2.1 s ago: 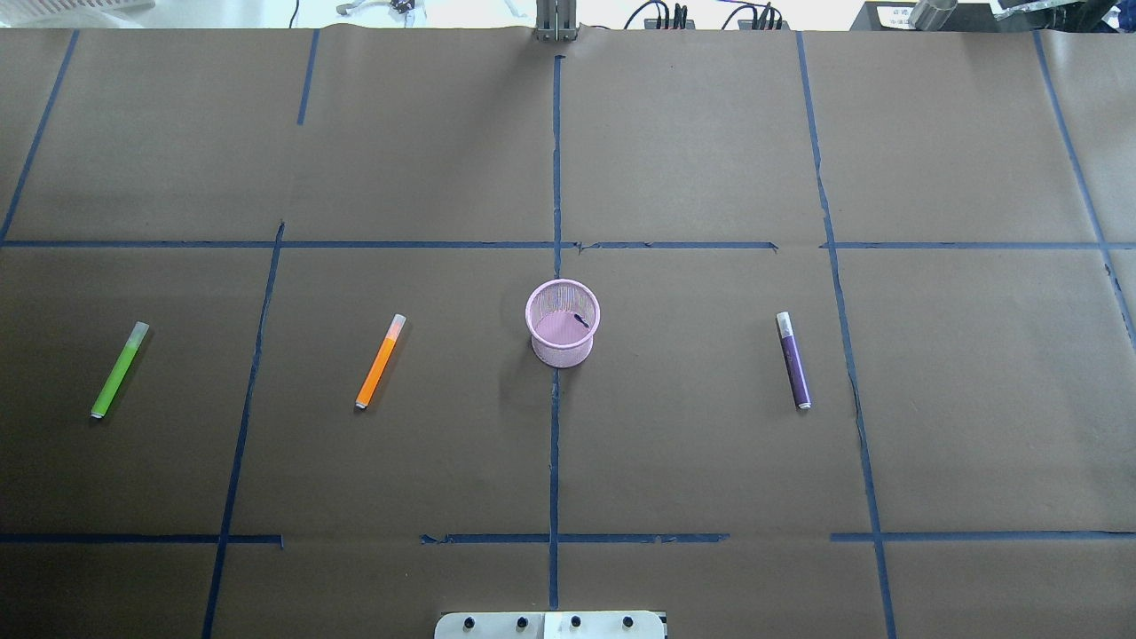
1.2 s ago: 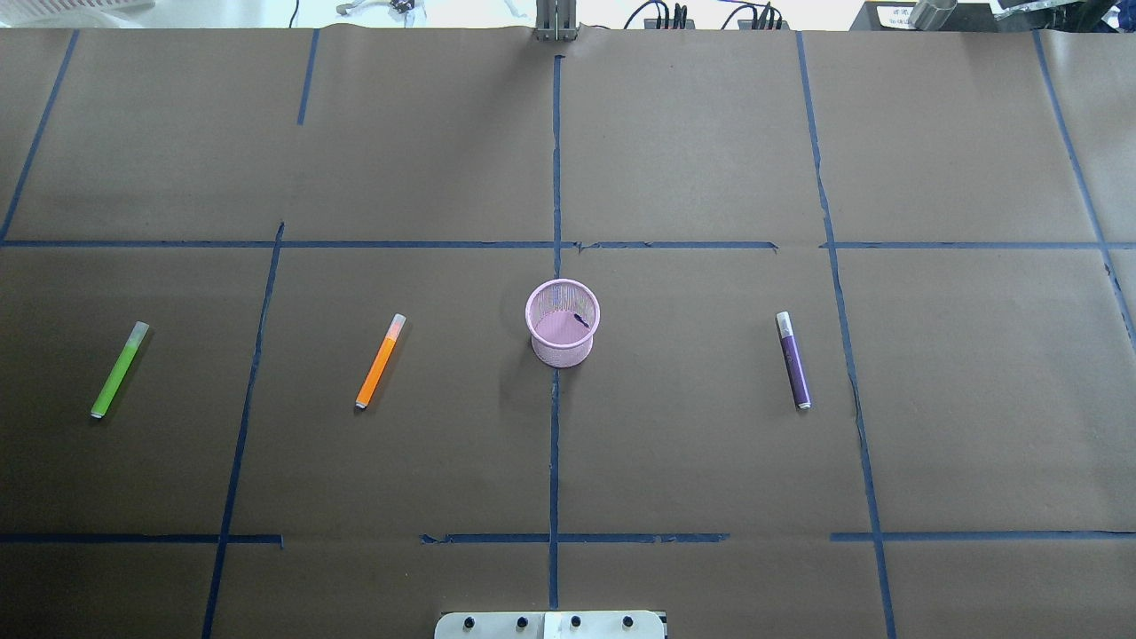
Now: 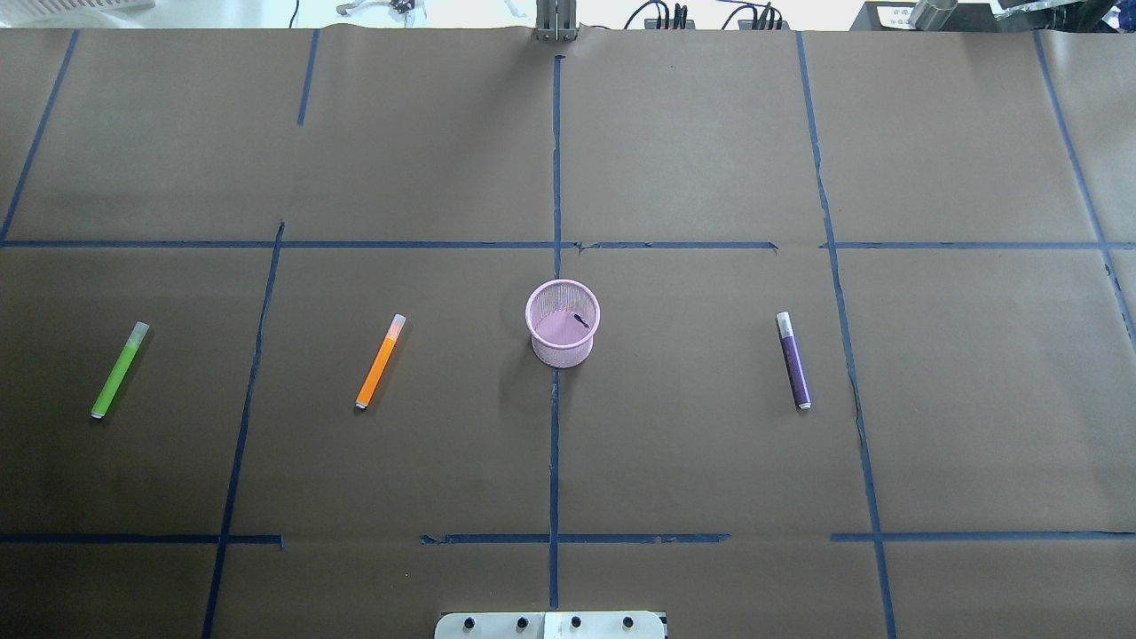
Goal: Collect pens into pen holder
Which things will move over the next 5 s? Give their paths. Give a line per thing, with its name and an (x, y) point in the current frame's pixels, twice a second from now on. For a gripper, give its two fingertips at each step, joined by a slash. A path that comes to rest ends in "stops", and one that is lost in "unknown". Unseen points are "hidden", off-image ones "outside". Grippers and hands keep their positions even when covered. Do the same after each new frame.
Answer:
green pen: (119, 369) (119, 369) (119, 369) (119, 369) (119, 369) (119, 369) (127, 360) (179, 318) (299, 268) (453, 241) (535, 237)
robot's left gripper: outside (37, 309)/(91, 328) (125, 331)/(174, 351) (117, 339)/(164, 359) (116, 351)/(153, 366) (117, 359)/(145, 370) (129, 356)/(139, 360) (171, 319)/(181, 324) (304, 252)/(314, 258) (457, 228)/(466, 237) (541, 215)/(553, 223)

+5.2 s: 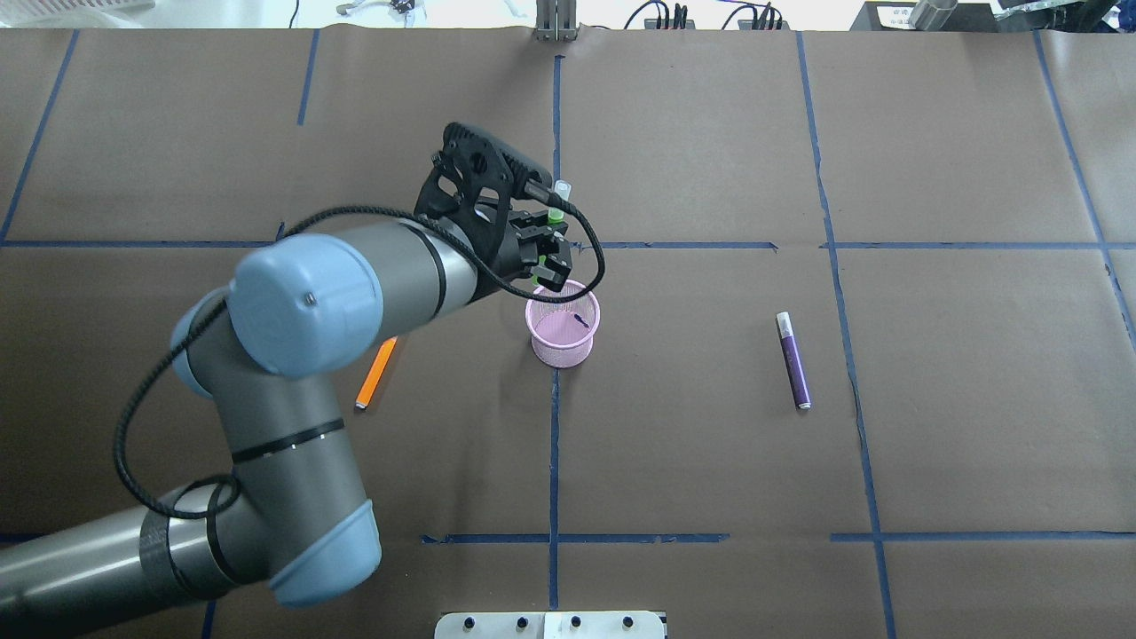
green pen: (552, 240) (559, 276) (561, 294) (560, 300) (560, 306) stops
robot's left gripper: (549, 223)/(561, 230) (550, 261)/(563, 268) (554, 271)/(566, 278) (554, 269)/(583, 286) (538, 256)/(605, 291) (492, 225)/(561, 245) (400, 210)/(468, 223) (371, 214)/(438, 225) stops

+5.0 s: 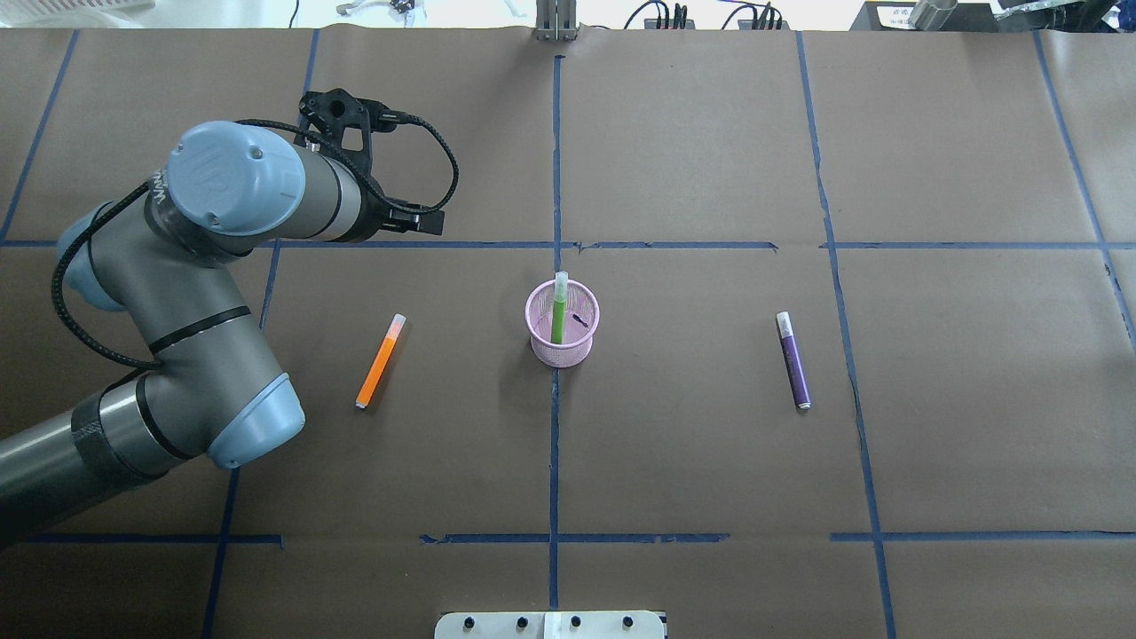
yellow pen: hidden hidden hidden hidden hidden hidden hidden (885, 179) (759, 206) (633, 232) (584, 270)
robot's left gripper: (362, 212)/(430, 223) (359, 214)/(427, 225) (358, 211)/(425, 222) (358, 209)/(426, 220) (358, 205)/(427, 216) (355, 206)/(425, 217) (338, 214)/(407, 226) (321, 225)/(389, 237) stops
robot's right gripper: outside outside outside outside outside outside (1051, 167)/(1062, 165) (861, 156)/(871, 154) (704, 167)/(716, 163) (605, 221)/(618, 216) (568, 265)/(581, 261)

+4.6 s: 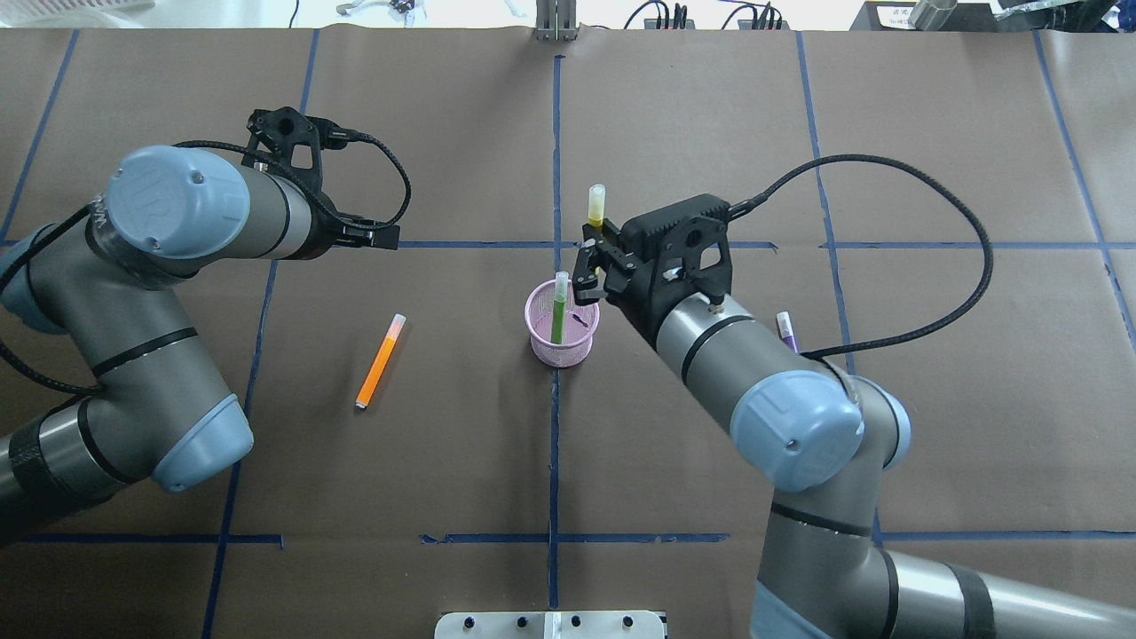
yellow pen: (596, 240) (579, 282) (568, 312) stops
robot's left gripper: (318, 227)/(386, 238) (313, 230)/(382, 240) (316, 233)/(384, 244) (320, 279)/(387, 291) (303, 313)/(366, 336) (328, 319)/(379, 341) (342, 312)/(400, 337) (358, 307)/(413, 333) (362, 314)/(405, 336) (370, 325)/(398, 339) (376, 335)/(402, 349)
robot's right gripper: (590, 232)/(603, 228) (564, 278)/(577, 273) (545, 300)/(599, 280) (572, 265)/(642, 243) (650, 205)/(720, 191) (720, 181)/(790, 172) (750, 189)/(819, 182) (772, 203)/(840, 197) (783, 208)/(850, 204) stops

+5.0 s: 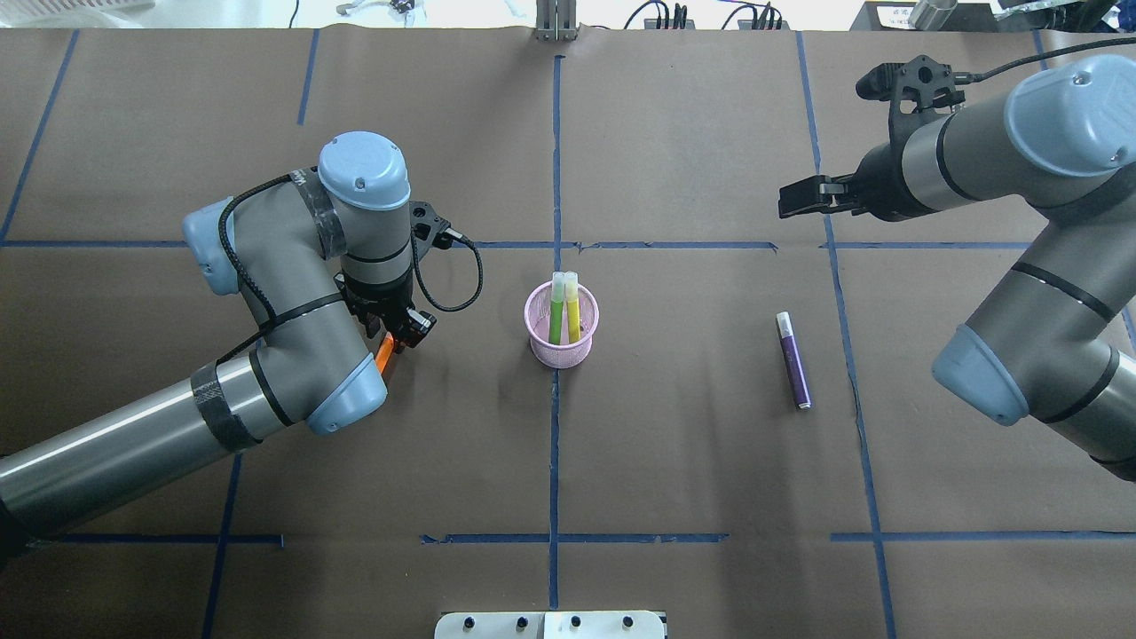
orange pen: (380, 360) (373, 360) (382, 357) (406, 340) (475, 295) (536, 307) (563, 303) (558, 293) (560, 306) (563, 317) (564, 318)
robot's left gripper: (376, 335)/(402, 349) (373, 348)/(383, 354) (374, 348)/(383, 353) (410, 324)/(421, 330) (478, 266)/(490, 272) (557, 280)/(570, 286) (562, 280)/(575, 286) (555, 265)/(569, 270) (547, 268)/(573, 278) (520, 259)/(592, 287) (451, 252)/(518, 281)
robot's right gripper: (784, 209)/(851, 206) (783, 209)/(850, 205) (782, 207)/(849, 204) (784, 203)/(852, 200) (788, 201)/(855, 198) (789, 200)/(856, 197) (790, 200)/(858, 197) (791, 199)/(859, 196) (793, 200)/(860, 197) (807, 218)/(875, 216) (777, 275)/(846, 271)

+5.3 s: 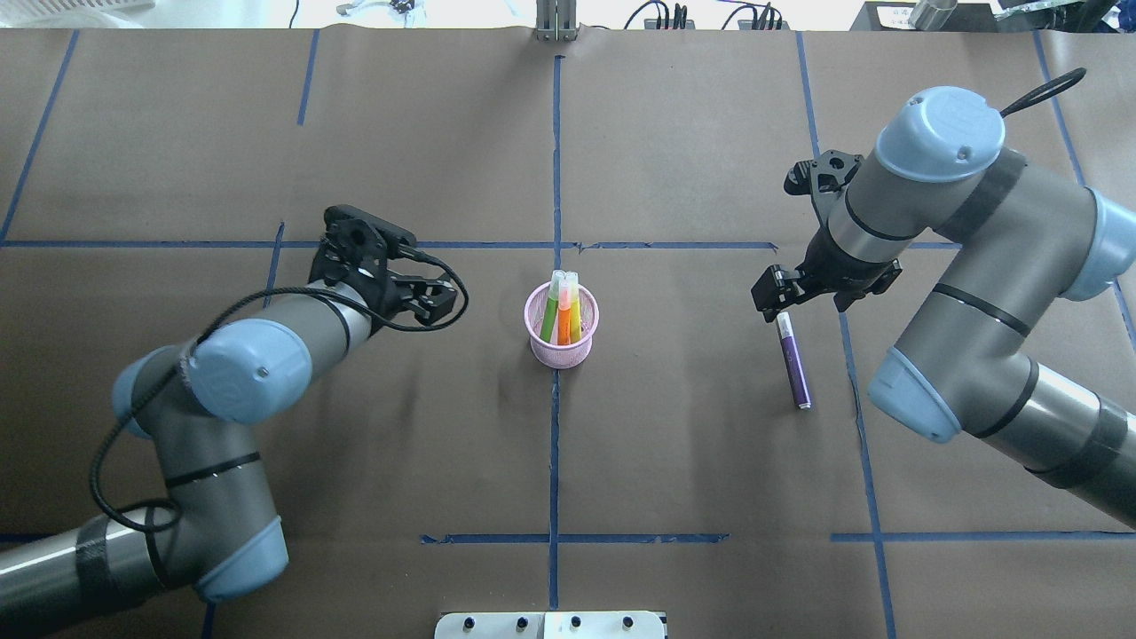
purple pen: (793, 360) (793, 360) (793, 360) (793, 360) (793, 360) (793, 360) (793, 360) (700, 305) (611, 266) hidden (563, 280)
robot's left gripper: (391, 250)/(453, 277) (351, 249)/(412, 275) (351, 248)/(412, 274) (351, 248)/(412, 273) (344, 250)/(404, 275) stops
robot's right gripper: (770, 313)/(836, 303) (775, 337)/(837, 328) (774, 351)/(826, 344) (775, 359)/(820, 353) (781, 362)/(815, 357) (788, 363)/(806, 360) (781, 359)/(793, 357) (690, 301)/(704, 300) (601, 270)/(616, 269) (561, 274)/(575, 272) (556, 277)/(570, 276)

